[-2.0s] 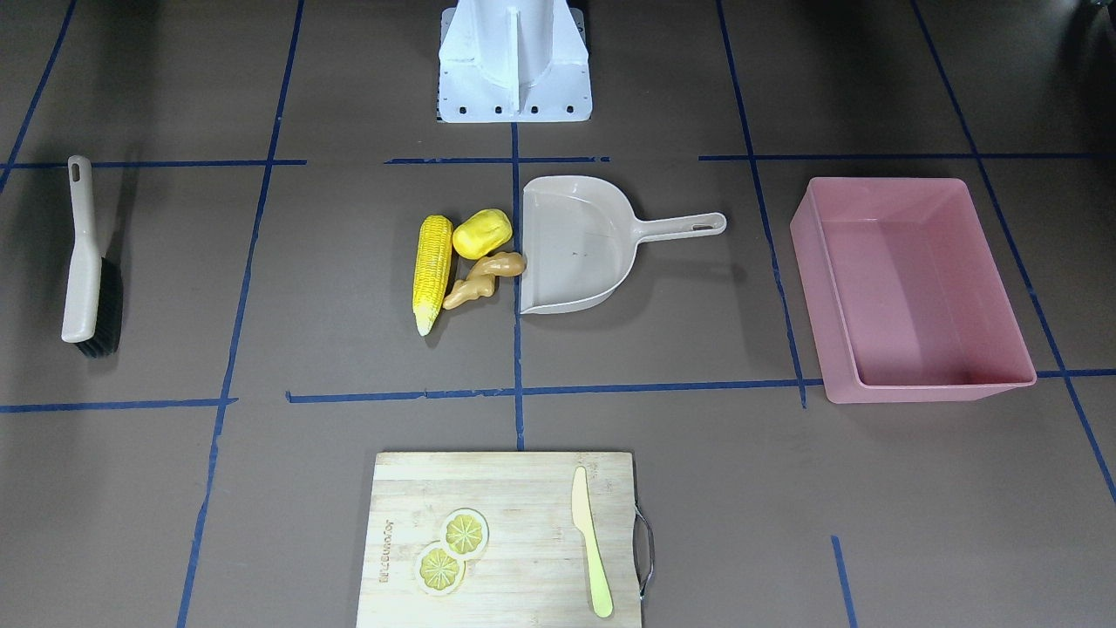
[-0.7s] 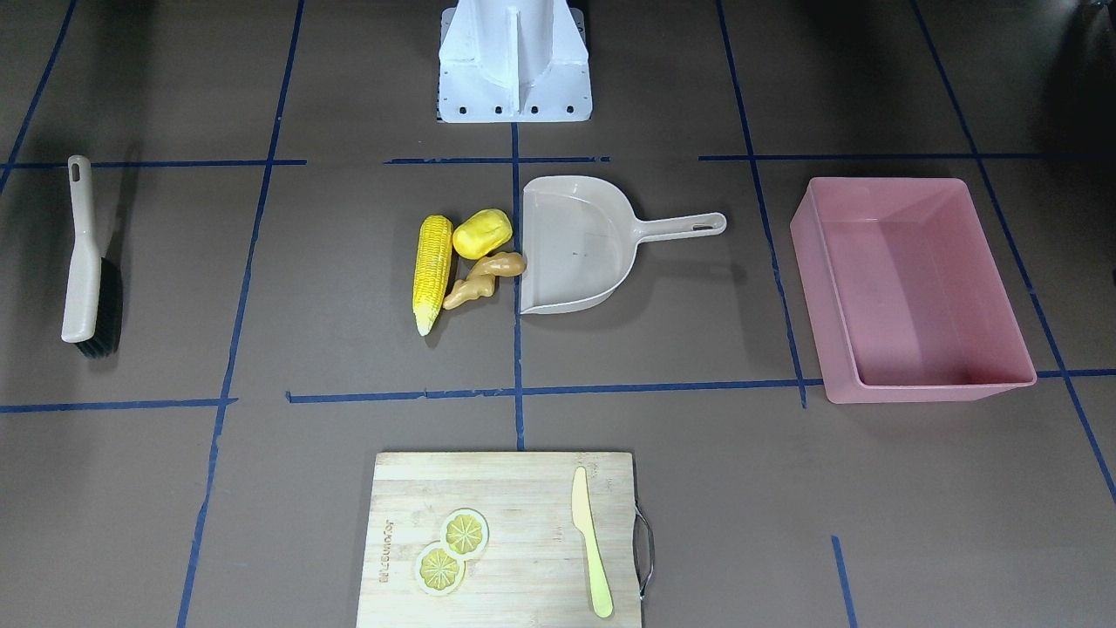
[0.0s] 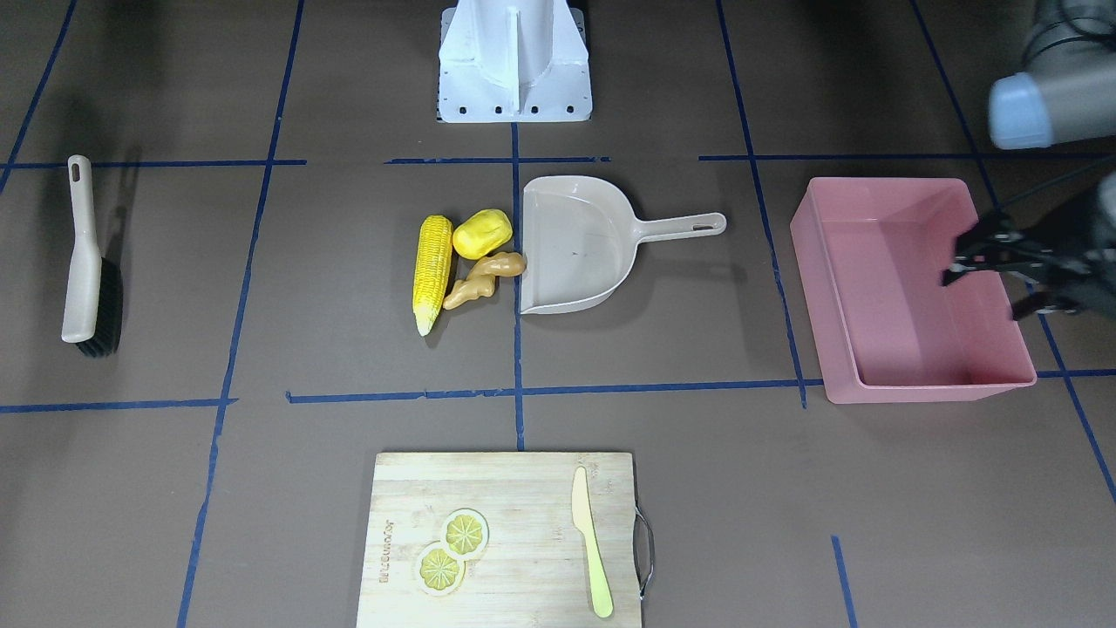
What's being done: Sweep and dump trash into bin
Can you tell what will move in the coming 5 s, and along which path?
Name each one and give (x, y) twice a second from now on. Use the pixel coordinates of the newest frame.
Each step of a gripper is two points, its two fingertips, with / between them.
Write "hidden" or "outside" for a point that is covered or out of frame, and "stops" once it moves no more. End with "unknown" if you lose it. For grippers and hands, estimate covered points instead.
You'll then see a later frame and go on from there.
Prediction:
white brush with black bristles: (89, 272) (89, 272) (89, 272) (89, 272) (91, 272) (125, 270) (190, 266) (247, 262) (284, 258) (320, 254) (360, 251)
white dustpan: (589, 242) (589, 242) (589, 242) (589, 242) (589, 242) (589, 242) (589, 242) (589, 245) (588, 254) (586, 263) (578, 265)
robot's left gripper: (1014, 315)/(948, 284) (831, 317)/(775, 270) (778, 320)/(727, 270) (764, 317)/(714, 268) (732, 302)/(689, 250) (701, 280)/(674, 224) (685, 268)/(671, 215) (681, 264)/(670, 213) (676, 262)/(668, 227) (675, 263)/(670, 245) (670, 264)/(666, 246)
robot's right gripper: outside (55, 250)/outside (89, 223)/(27, 230) (117, 210)/(57, 217) (111, 214)/(87, 217) (146, 212)/(128, 216) (219, 205)/(202, 210) (270, 197)/(254, 202) (317, 190)/(301, 194) (338, 185)/(322, 188) (379, 176)/(362, 179)

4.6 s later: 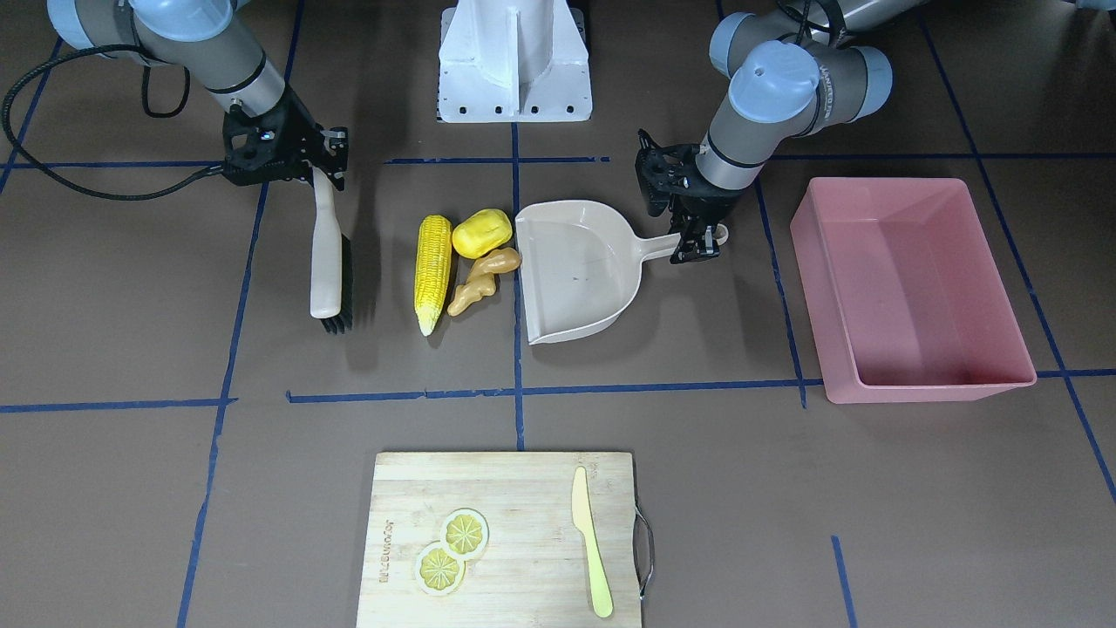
white brush with black bristles: (330, 253) (370, 250) (411, 248) (430, 246) (450, 244) (458, 242) (426, 240) (368, 246) (240, 272) (178, 286) (163, 292)
white dustpan: (586, 265) (575, 265) (564, 265) (553, 264) (541, 264) (528, 264) (513, 266) (515, 277) (564, 316) (688, 332) (865, 334)
yellow corn cob: (431, 272) (438, 272) (445, 272) (464, 270) (483, 267) (494, 266) (479, 267) (482, 278) (531, 311) (656, 324) (836, 324)
yellow lemon-like toy food: (481, 232) (480, 229) (480, 227) (496, 229) (512, 232) (522, 234) (510, 236) (513, 245) (558, 273) (680, 286) (856, 288)
tan ginger root: (483, 279) (481, 284) (480, 290) (501, 288) (523, 287) (537, 287) (527, 288) (535, 300) (593, 340) (725, 357) (908, 359)
robot's left gripper: (675, 264)/(670, 247) (668, 264)/(663, 246) (651, 260)/(647, 242) (626, 256)/(623, 238) (618, 255)/(614, 238) (614, 262)/(610, 244) (607, 266)/(602, 249) (591, 265)/(585, 247) (626, 283)/(615, 264) (825, 305)/(808, 282) (1045, 283)/(1023, 261)
robot's right gripper: (346, 183)/(329, 187) (390, 174)/(374, 177) (427, 178)/(410, 180) (457, 180)/(441, 182) (478, 175)/(462, 177) (481, 170)/(465, 173) (458, 155)/(441, 158) (414, 154)/(395, 156) (299, 180)/(279, 179) (222, 201)/(202, 200) (207, 212)/(187, 211)

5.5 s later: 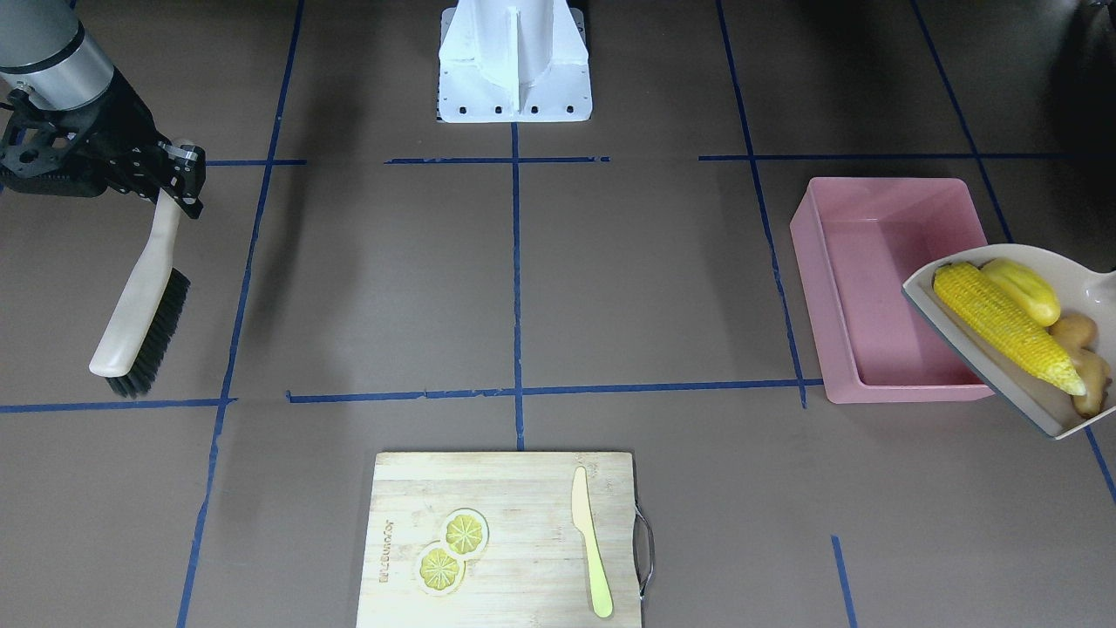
white dustpan: (1032, 335) (1063, 334) (1089, 327) (1080, 311) (988, 314) (875, 304) (690, 253) (631, 243) (597, 243) (591, 249) (589, 253)
yellow corn cob: (1004, 324) (983, 324) (936, 326) (854, 330) hidden hidden (856, 328) stops
yellow lemon-like toy food: (1022, 290) (1038, 293) (999, 291) (872, 283) hidden hidden (854, 260) stops
tan ginger root: (1081, 361) (1072, 354) (1017, 349) (893, 349) hidden hidden (903, 349) stops
robot's left gripper: outside outside outside outside outside (999, 277)/(980, 253) (780, 243)/(775, 221) (702, 227)/(699, 207) (681, 240)/(678, 221) (672, 253)/(669, 234) (713, 271)/(702, 230)
robot's right gripper: (208, 216)/(187, 215) (208, 217)/(187, 217) (208, 221)/(188, 220) (208, 221)/(187, 220) (207, 221)/(187, 220) (204, 224)/(183, 223) (200, 239)/(180, 239) (190, 238)/(171, 238) (198, 234)/(179, 235) stops

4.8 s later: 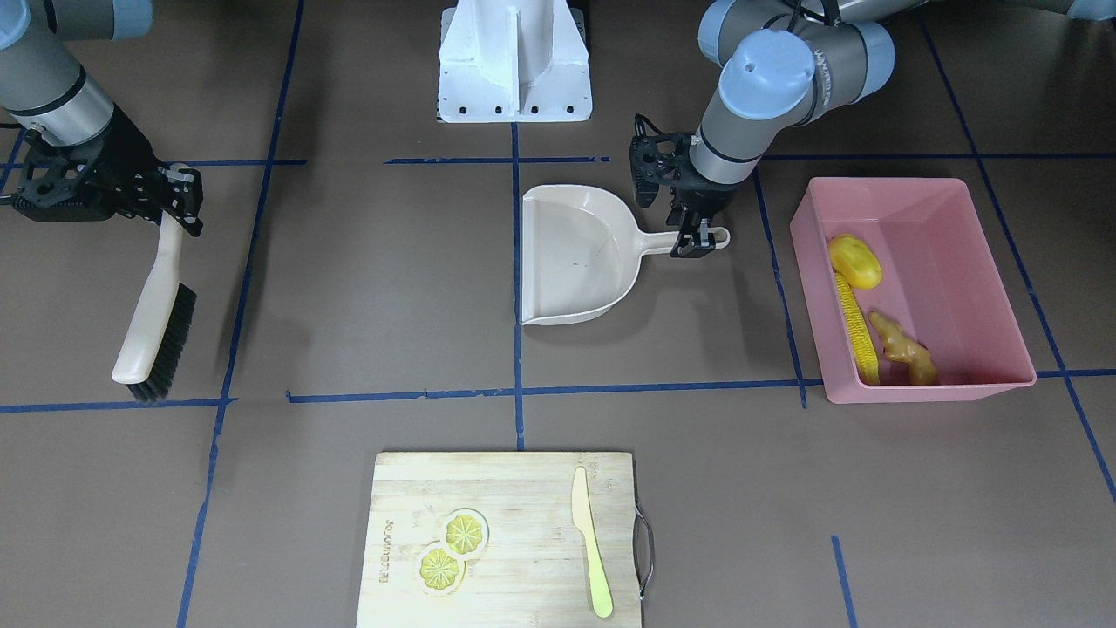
white brush with black bristles: (159, 309) (132, 296) (111, 284) (91, 271) (82, 262) stops
robot's left gripper: (675, 255)/(672, 233) (836, 297)/(800, 241) (1073, 318)/(999, 272) (1100, 317)/(1022, 273) (1101, 320)/(1023, 275) (1100, 324)/(1023, 280) outside/(1041, 285) outside outside outside outside
robot's right gripper: (208, 233)/(189, 234) (187, 225)/(169, 225) (122, 207)/(105, 208) (115, 203)/(99, 204) (118, 201)/(102, 202) (127, 197)/(83, 201) (50, 203)/outside outside outside outside outside

